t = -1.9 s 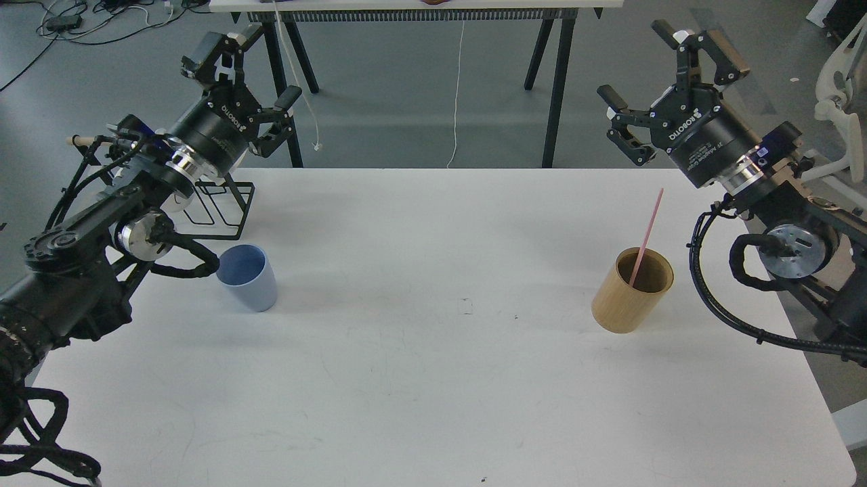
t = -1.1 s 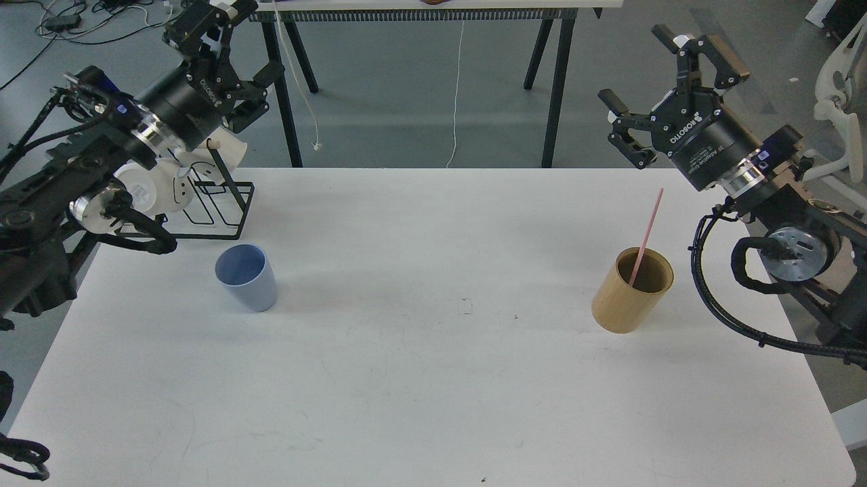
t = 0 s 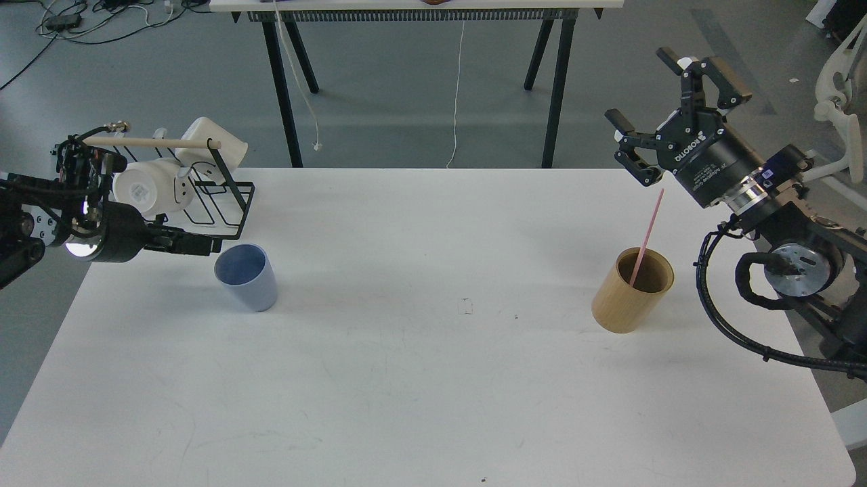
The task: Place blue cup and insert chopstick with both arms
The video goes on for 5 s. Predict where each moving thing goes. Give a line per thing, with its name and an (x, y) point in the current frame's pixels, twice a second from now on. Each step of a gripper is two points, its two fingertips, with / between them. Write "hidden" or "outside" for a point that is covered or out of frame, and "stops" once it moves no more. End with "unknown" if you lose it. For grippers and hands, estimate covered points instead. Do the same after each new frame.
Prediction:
blue cup: (248, 277) (248, 277) (248, 277) (246, 276) (302, 241) (368, 243) (432, 258) (440, 270) (436, 276) stops
robot's left gripper: (215, 246)/(170, 238) (230, 260)/(190, 253) (235, 272)/(204, 267) (223, 261)/(223, 261) (236, 240)/(236, 240) (381, 204)/(381, 204) (451, 249)/(451, 249) (422, 245)/(422, 245) (424, 253)/(422, 251) (425, 259)/(418, 253) (444, 265)/(413, 242)
robot's right gripper: (659, 51)/(610, 108) (662, 57)/(614, 113) (663, 61)/(615, 116) (665, 60)/(617, 116) (668, 59)/(620, 115) (744, 8)/(684, 67) outside/(740, 54) outside/(747, 52) outside/(744, 54) stops

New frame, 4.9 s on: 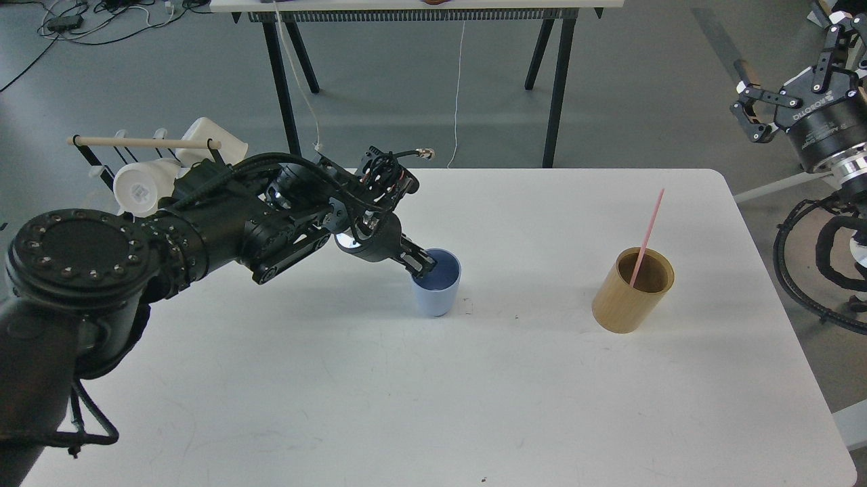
pink chopstick: (641, 253) (641, 253) (641, 253) (640, 253) (639, 253) (642, 246) (672, 210) (631, 130) (519, 138) (462, 187) (448, 224)
robot's left gripper: (435, 270)/(409, 248) (456, 210)/(417, 199) outside/(371, 1) outside outside/(310, 23) outside/(309, 26) outside/(308, 26) (271, 23)/(298, 78) (245, 99)/(268, 147) stops
robot's right gripper: (812, 3)/(741, 57) outside/(733, 46) (738, 40)/(749, 75) (670, 192)/(701, 198) (630, 211)/(643, 213) (640, 206)/(642, 206) (677, 174)/(677, 174) (705, 27)/(705, 27) (496, 95)/(496, 95) (454, 143)/(454, 143) (437, 178)/(442, 175)

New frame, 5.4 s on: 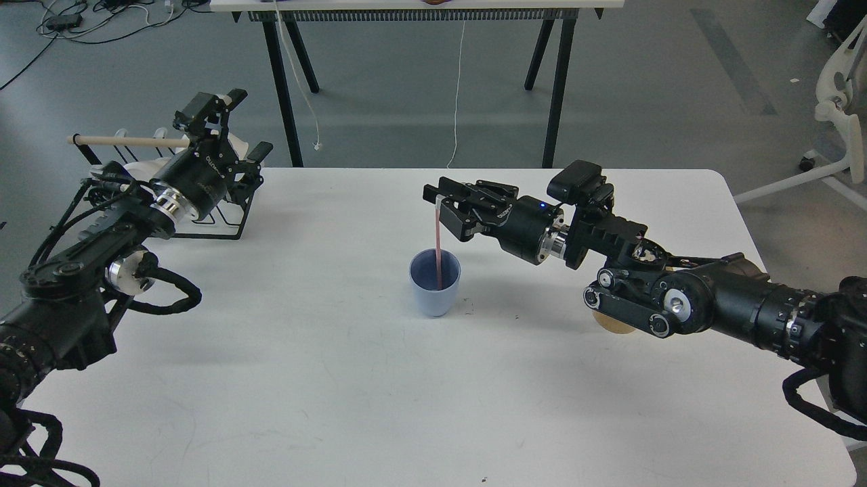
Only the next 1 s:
pink chopstick: (439, 250) (416, 260) (408, 267)
robot's left gripper: (247, 101)/(270, 149) (244, 94)/(269, 143) (251, 70)/(277, 121)
robot's right gripper: (421, 200)/(453, 183) (463, 49)/(487, 68) (589, 4)/(552, 71)

